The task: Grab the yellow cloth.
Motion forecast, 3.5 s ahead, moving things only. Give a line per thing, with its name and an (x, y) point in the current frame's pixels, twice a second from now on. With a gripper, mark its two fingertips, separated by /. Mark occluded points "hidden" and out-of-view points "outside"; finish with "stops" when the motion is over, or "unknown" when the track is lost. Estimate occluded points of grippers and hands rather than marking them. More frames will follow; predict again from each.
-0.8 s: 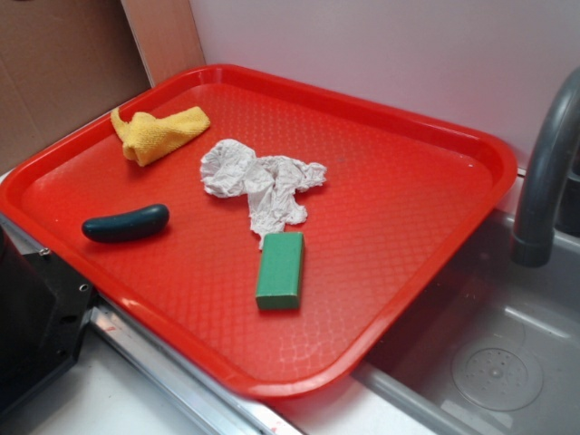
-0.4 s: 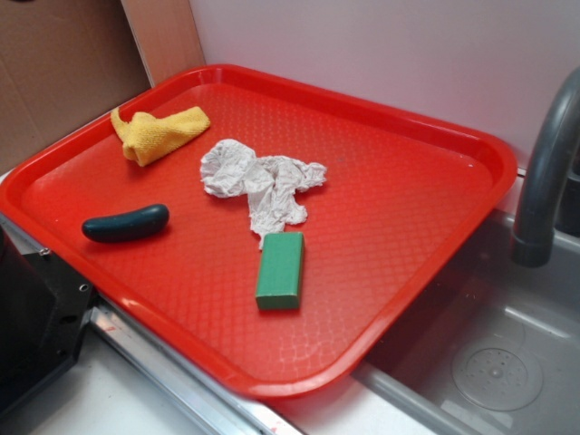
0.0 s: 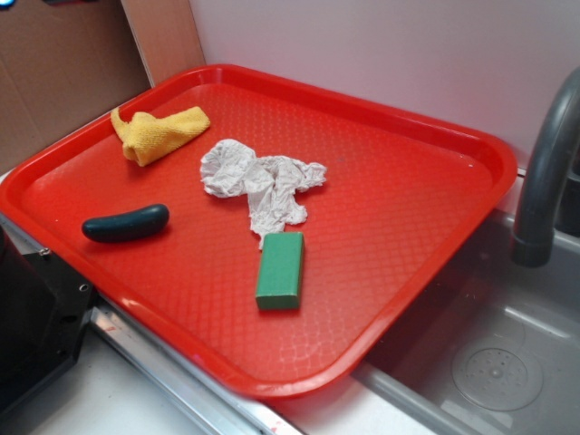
yellow cloth: (158, 133) (158, 133) (158, 133) (160, 133) (169, 127) (175, 120) (163, 97) (134, 58)
robot's right gripper: (17, 12)/(87, 7) (46, 60)/(126, 38) (84, 104)/(149, 77) (127, 137)/(185, 114) (152, 153)/(203, 138) (171, 143)/(199, 135) (177, 114)/(199, 111) (127, 74)/(151, 70)

